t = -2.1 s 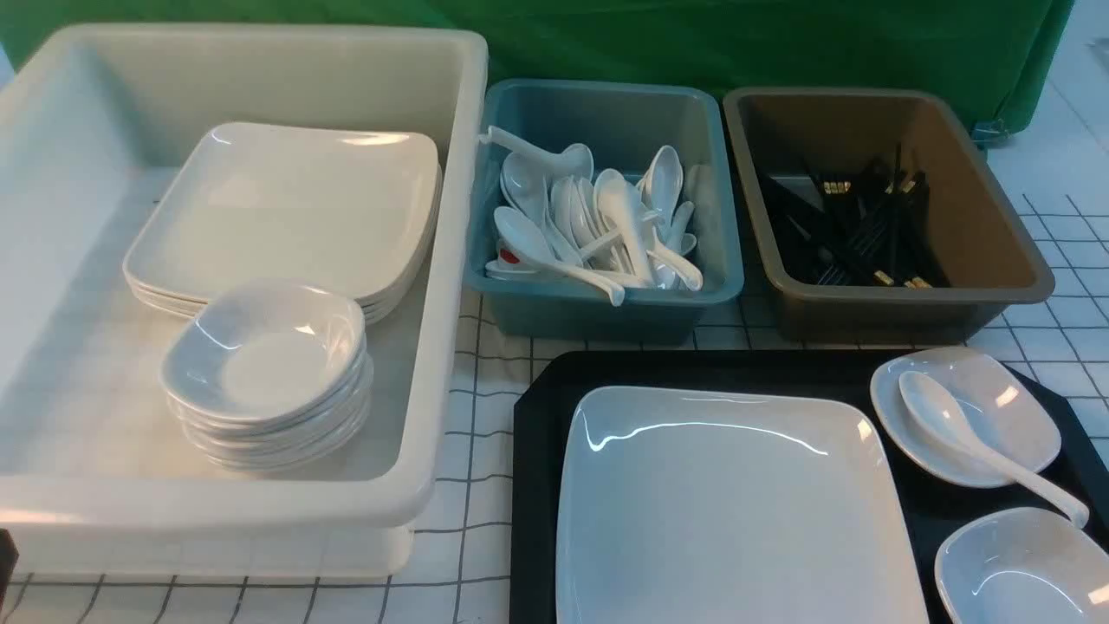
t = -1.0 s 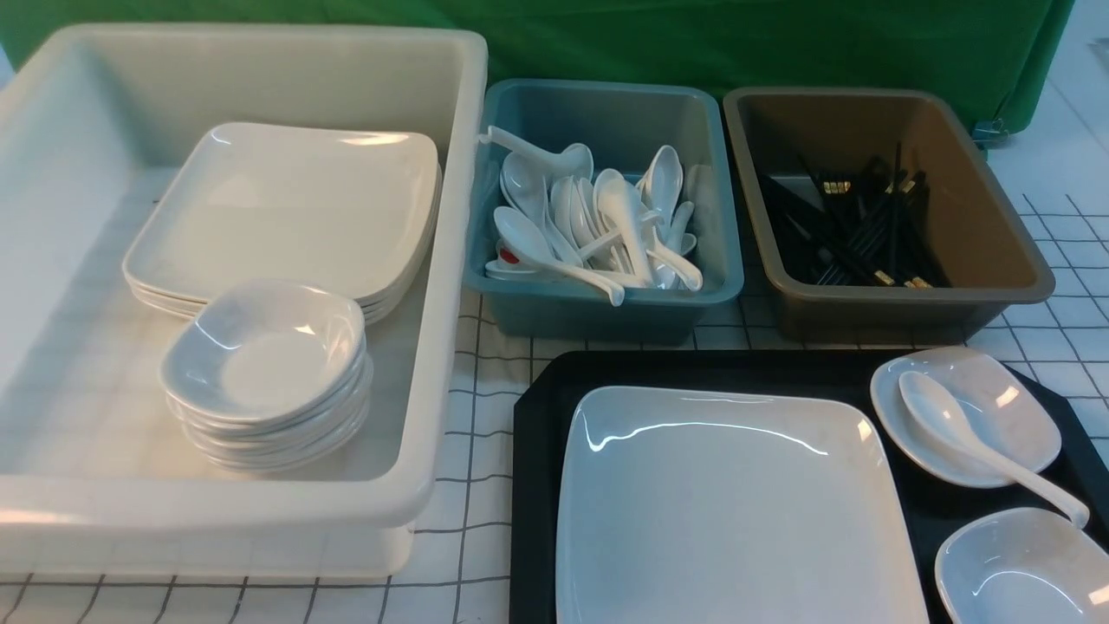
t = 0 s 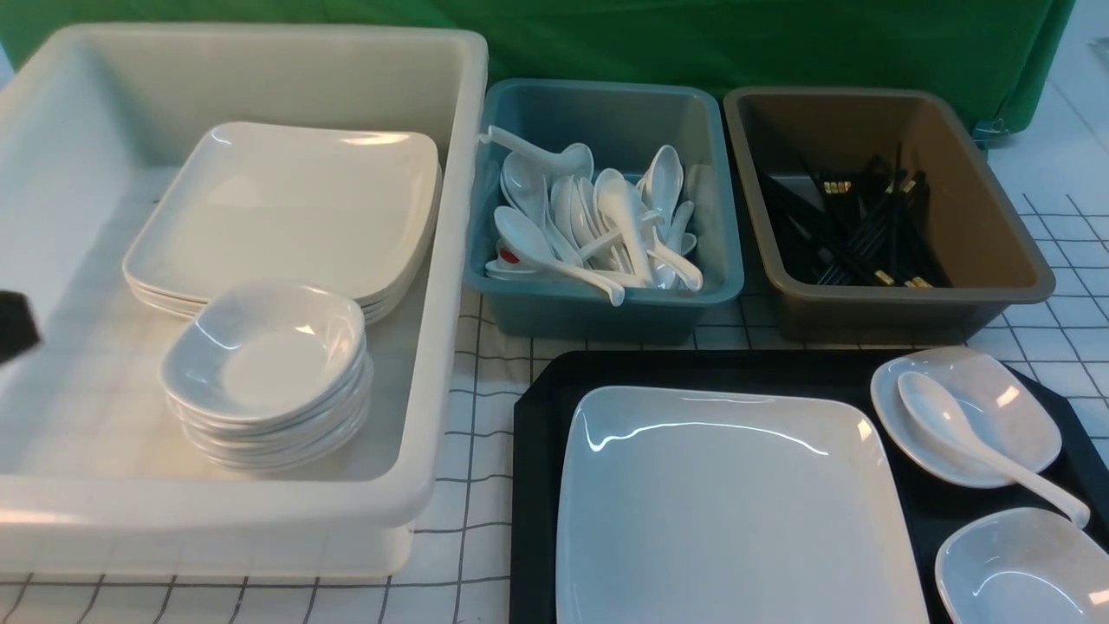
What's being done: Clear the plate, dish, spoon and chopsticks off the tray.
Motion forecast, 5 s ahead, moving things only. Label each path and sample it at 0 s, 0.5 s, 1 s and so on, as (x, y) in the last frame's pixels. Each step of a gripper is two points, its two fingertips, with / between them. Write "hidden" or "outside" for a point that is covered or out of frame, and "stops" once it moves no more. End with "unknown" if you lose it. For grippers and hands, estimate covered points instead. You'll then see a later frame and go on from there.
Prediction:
white soup spoon: (981, 442) (981, 442) (981, 442) (981, 442) (981, 440) (981, 438) (908, 337) (724, 87) (645, 211) (648, 225) (648, 225)
robot's left gripper: (10, 317)/(13, 316) (206, 232)/(206, 232) (579, 405)/(579, 405) (807, 360)/(808, 361) (833, 367)/(834, 368) (833, 366)/(835, 367) (735, 205)/(737, 206) (498, 75)/(499, 76) (567, 118)/(569, 119) (594, 194)/(596, 195) (695, 422)/(697, 424)
robot's right gripper: outside outside (1024, 403)/(1024, 403) (963, 402)/(1009, 389) (959, 462)/(1012, 441) (977, 479)/(997, 472) (921, 395)/(940, 386) (705, 107)/(724, 105) (641, 129)/(689, 132) (863, 118)/(868, 116) (936, 492)/(991, 452)

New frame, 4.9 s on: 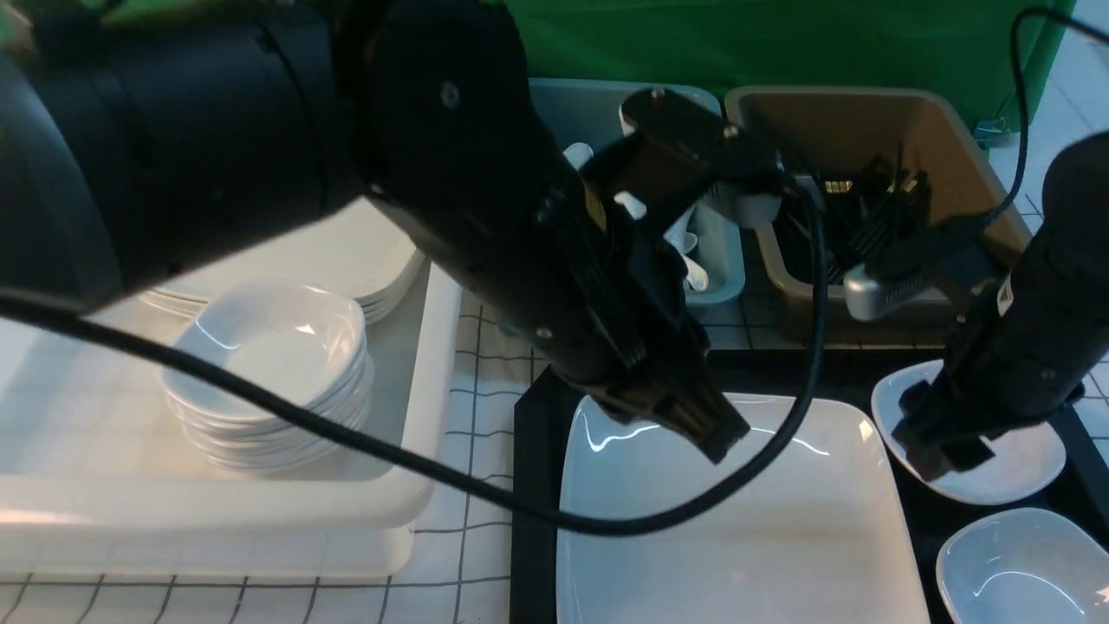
small white dish: (969, 430) (969, 430) (984, 398) (999, 365) (792, 187) (349, 197) (263, 287) (247, 336) (265, 345) stops
robot's left gripper: (688, 401)/(689, 402) (731, 390)/(733, 391) (747, 367)/(748, 368) (744, 361)/(745, 362) (461, 154)/(462, 154) (18, 147)/(20, 147) (38, 228)/(40, 228) (38, 228)/(40, 228) (68, 233)/(70, 233) (455, 336)/(455, 337) (726, 560)/(726, 560)
robot's right gripper: (923, 459)/(979, 424) (917, 503)/(966, 461) (919, 490)/(938, 473) (951, 400)/(956, 396) (779, 199)/(785, 196) (261, 193)/(267, 188) (245, 308)/(250, 303) (229, 335)/(275, 294) (307, 271)/(345, 229) (834, 224)/(837, 221) outside/(1057, 596)

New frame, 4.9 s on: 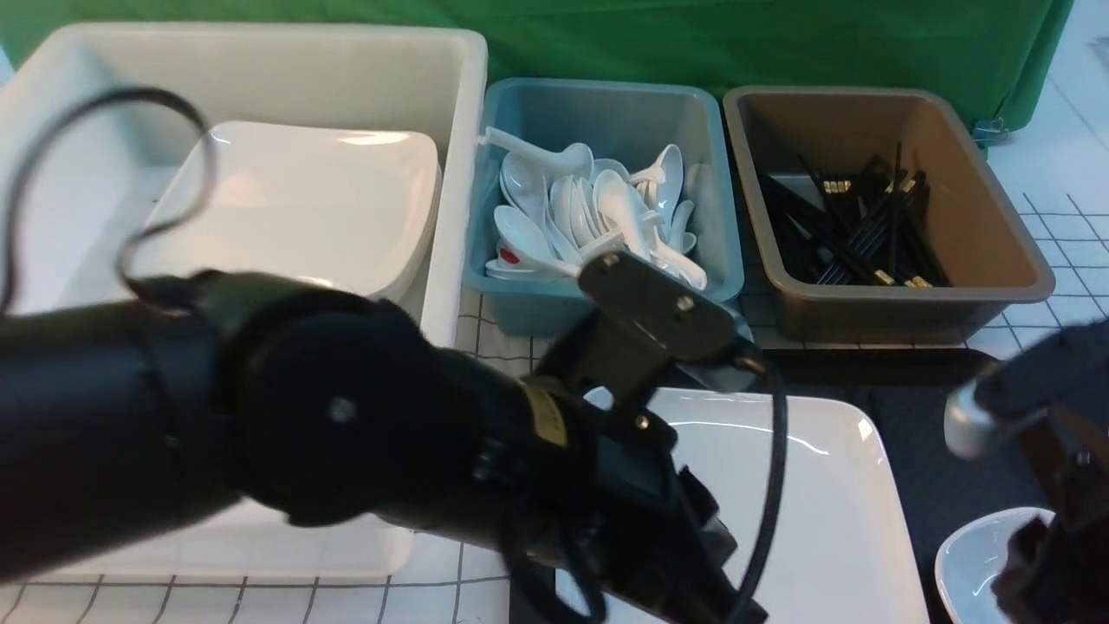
small white dish: (1029, 575) (1029, 575) (992, 537) (806, 344) (593, 183) (281, 242) (270, 326) (255, 341) stops
robot's left gripper: (721, 545)/(721, 545) (735, 542)/(736, 543) (735, 542)/(736, 543) (617, 320)/(619, 320) (102, 133)/(104, 133) outside outside (97, 175)/(98, 175) (472, 323)/(473, 324) (567, 404)/(568, 405) (567, 402)/(568, 402)
robot's right gripper: (1012, 594)/(1052, 563) outside outside (987, 391)/(993, 387) (550, 186)/(555, 181) (250, 253)/(255, 247) (228, 294)/(263, 258) (459, 110)/(464, 106) (1005, 221)/(1006, 220) (886, 408)/(935, 407) (849, 425)/(894, 428)

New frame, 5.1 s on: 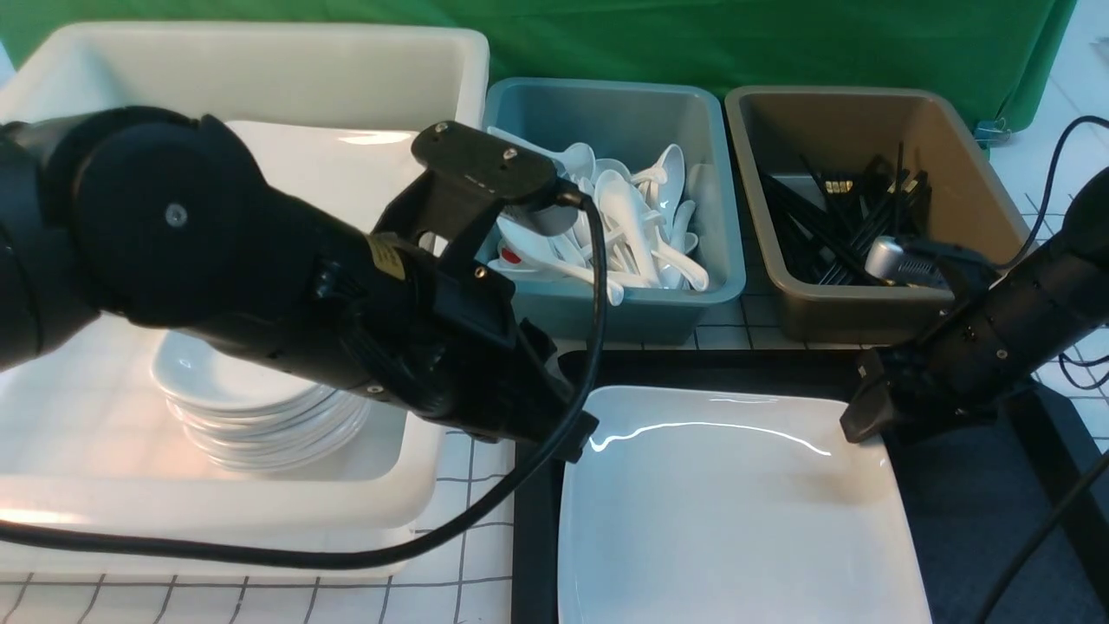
square white plate: (736, 523) (736, 523) (739, 510) (750, 485) (791, 416) (766, 247) (548, 92) (326, 71) (270, 111) (267, 128) (287, 143)
robot's left gripper: (567, 401)/(568, 402) (569, 395)/(570, 396) (569, 394)/(570, 395) (570, 390)/(571, 391) (525, 308)/(526, 308) (295, 183)/(296, 183) (87, 154)/(89, 153) (90, 160)/(92, 159) (89, 173)/(91, 172) stops
robot's right gripper: (849, 429)/(894, 431) (807, 431)/(850, 428) (822, 429)/(839, 427) (873, 331)/(878, 330) (935, 255)/(941, 253) (964, 45)/(971, 44) outside outside outside outside outside

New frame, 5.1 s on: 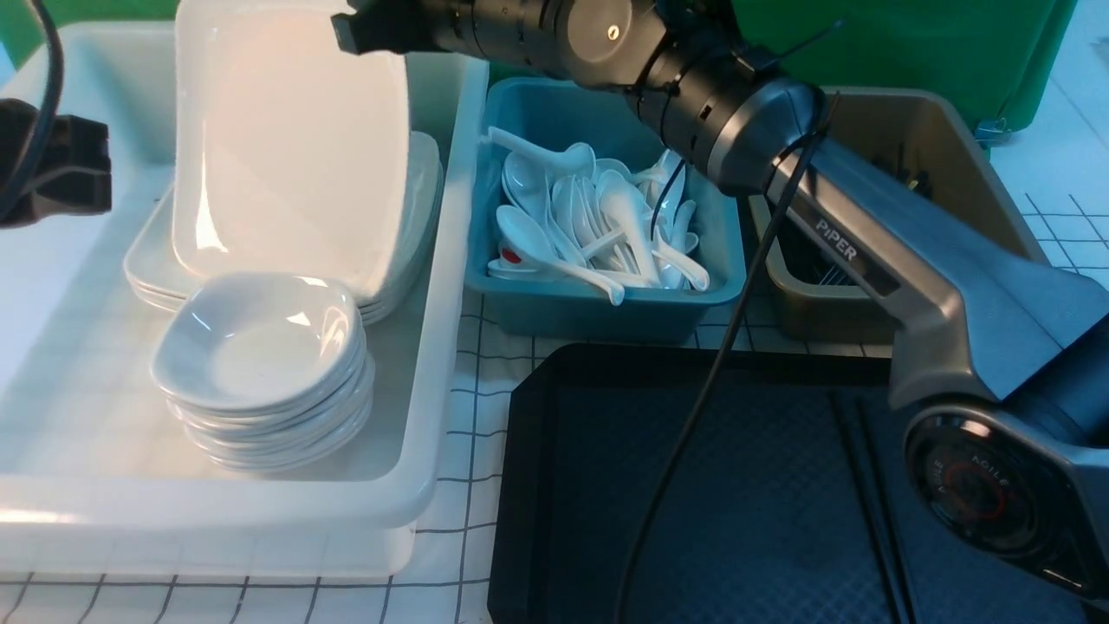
square white plate: (291, 146) (260, 211) (263, 213) (270, 211) (276, 210) stops
robot's left gripper: (94, 184)/(95, 184) (92, 187)/(93, 187) (87, 192)/(89, 192) (74, 164)/(75, 164) (103, 205)/(104, 205) (147, 130)/(148, 130) (178, 207)/(179, 207) (137, 304)/(138, 304) (192, 334)/(193, 333) (94, 299)/(96, 299) (165, 278)/(166, 278)
robot's right gripper: outside (359, 1)/outside outside outside outside outside outside stops

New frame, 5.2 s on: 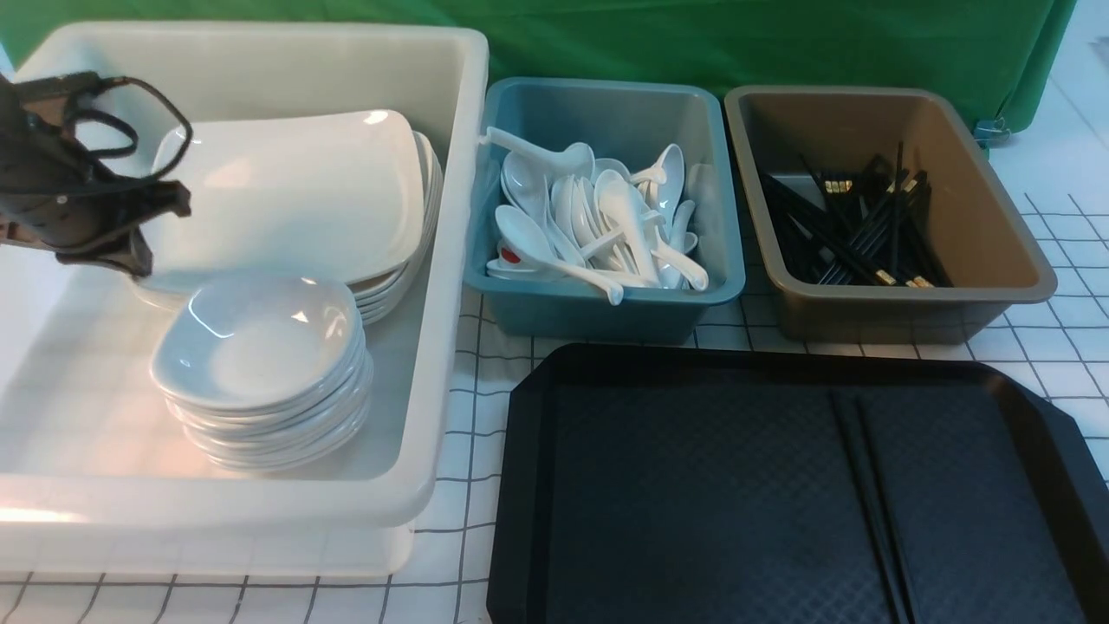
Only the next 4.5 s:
pair of black chopsticks: (875, 511) (875, 511) (875, 511) (875, 511) (875, 511) (873, 512) (865, 515) (856, 518) (899, 497) (936, 218)
robot's left gripper: (144, 261)/(145, 261) (132, 280)/(134, 280) (141, 294)/(142, 294) (141, 175)/(142, 175) (510, 331)/(511, 332) outside outside outside (753, 507)/(755, 508) (737, 204)/(738, 204)
robot's right gripper: outside outside outside (972, 25)/(980, 21) (955, 470)/(1016, 448) outside outside outside outside (991, 358)/(1011, 351)

